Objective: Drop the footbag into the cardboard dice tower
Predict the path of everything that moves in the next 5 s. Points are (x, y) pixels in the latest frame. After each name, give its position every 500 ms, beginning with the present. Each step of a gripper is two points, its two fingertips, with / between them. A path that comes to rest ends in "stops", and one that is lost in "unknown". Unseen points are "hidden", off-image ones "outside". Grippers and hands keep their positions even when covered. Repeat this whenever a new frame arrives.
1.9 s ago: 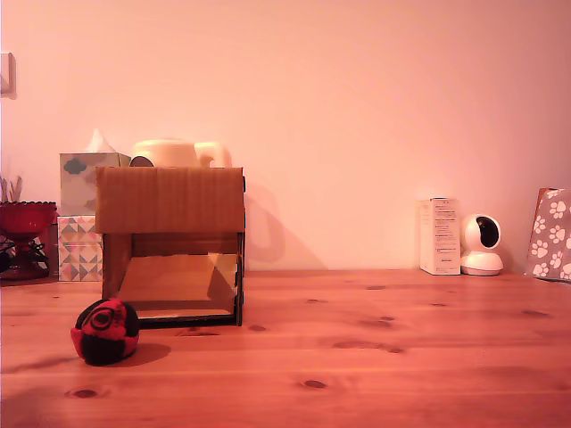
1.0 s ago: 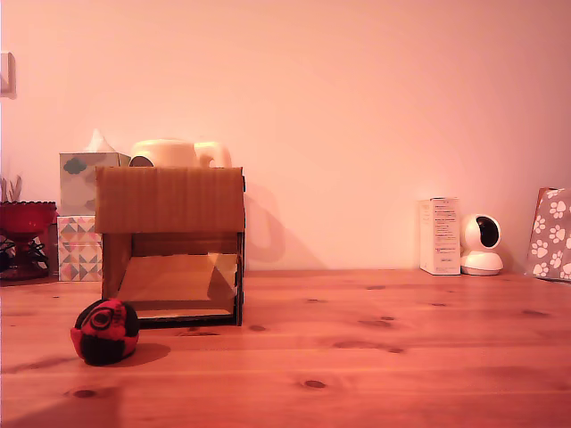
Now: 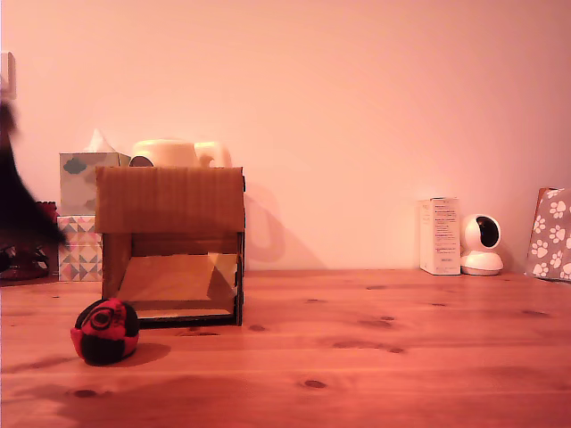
red and black footbag: (105, 332) (105, 332) (105, 332) (106, 332) (108, 299) (101, 140) (130, 119) (167, 133) (184, 227) (182, 305) (180, 318)
gripper: (65, 235)/(66, 235) (73, 272)/(100, 264) (86, 296)/(138, 286) (100, 337)/(145, 330) (121, 316)/(137, 311) (114, 143)/(127, 136) (141, 61)/(154, 55) (191, 123)/(203, 119) (181, 142)/(202, 136) (170, 127)/(194, 119) (166, 83)/(166, 82)

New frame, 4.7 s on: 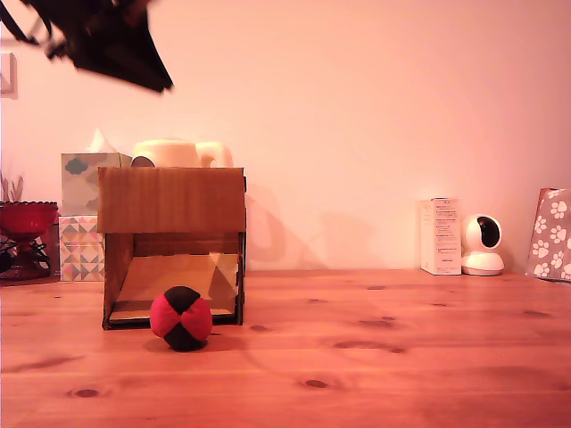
red and black footbag: (180, 318) (180, 318) (180, 318) (180, 318) (180, 318) (180, 318) (180, 318) (180, 314) (178, 267) (168, 164) (171, 147)
gripper: (169, 91)/(175, 89) (158, 88)/(159, 88) (119, 137)/(120, 137) (115, 218)/(115, 218) (145, 259)/(155, 255) (138, 271)/(190, 261) (155, 307)/(208, 301) (176, 324)/(201, 322) (187, 272)/(198, 269) (167, 136)/(177, 131) (157, 60)/(169, 57)

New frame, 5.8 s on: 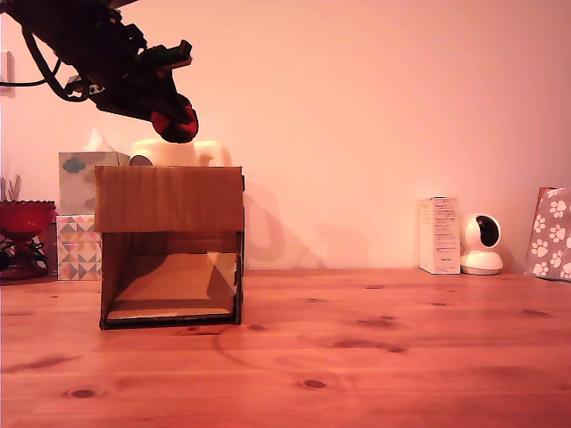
red and black footbag: (175, 119) (172, 211) (169, 303) (169, 322) (169, 322) (169, 322) (169, 322) (169, 322) (169, 322) (169, 322) (175, 249)
gripper: (180, 124)/(190, 122) (163, 131)/(205, 122) (174, 101)/(183, 97) (136, 104)/(137, 104) (84, 157)/(84, 157) (87, 227)/(87, 226) (111, 250)/(114, 249) (122, 268)/(171, 251) (129, 310)/(181, 300) (162, 326)/(195, 321) (187, 301)/(196, 297)

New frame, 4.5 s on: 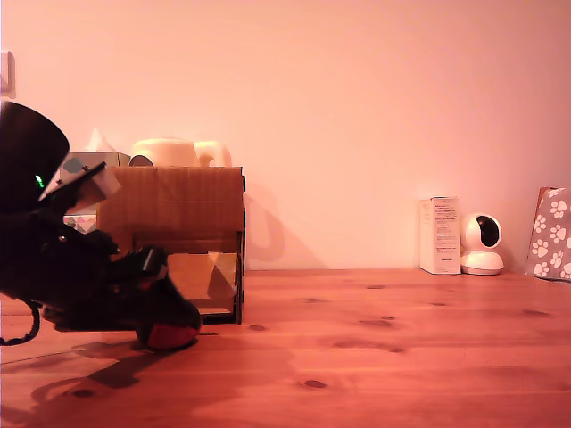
red and black footbag: (169, 322) (175, 249) (169, 162) (159, 103) (172, 116) (173, 124) (149, 225) (128, 323) stops
gripper: (162, 326)/(195, 321) (187, 301)/(196, 297) (180, 151)/(187, 146) (147, 80)/(156, 77) (182, 107)/(191, 105) (173, 127)/(181, 125) (150, 142)/(196, 133) (162, 119)/(177, 113) (151, 117)/(151, 116) (99, 164)/(99, 164) (68, 231)/(69, 231)

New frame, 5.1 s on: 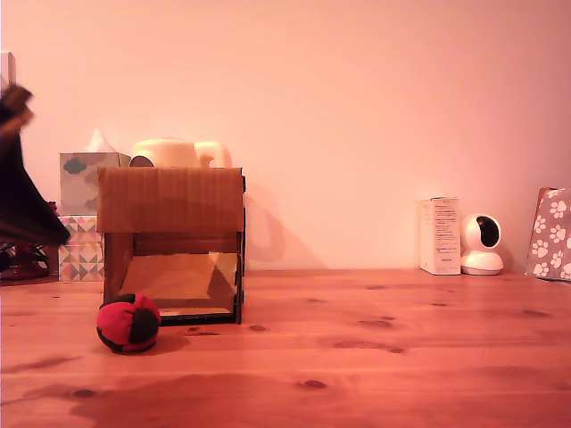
red and black footbag: (128, 323) (128, 323) (128, 322) (128, 322) (128, 322) (132, 285) (138, 236) (145, 178) (152, 121) (156, 115) (152, 239)
gripper: (72, 238)/(72, 237) (97, 264)/(102, 262) (96, 266)/(151, 250) (104, 309)/(161, 300) (129, 319)/(159, 314) (146, 312)/(154, 310) (138, 184)/(146, 180) (126, 97)/(134, 94) (158, 79)/(165, 77) (166, 122)/(173, 120) (147, 136)/(187, 127)

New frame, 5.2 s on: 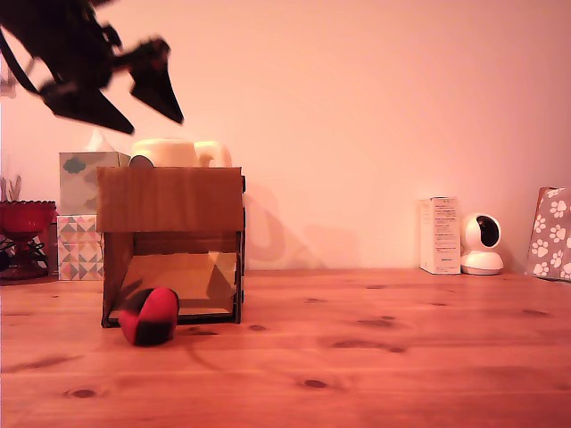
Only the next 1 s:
gripper: (140, 132)/(186, 121) (157, 112)/(162, 110) (144, 89)/(144, 89)

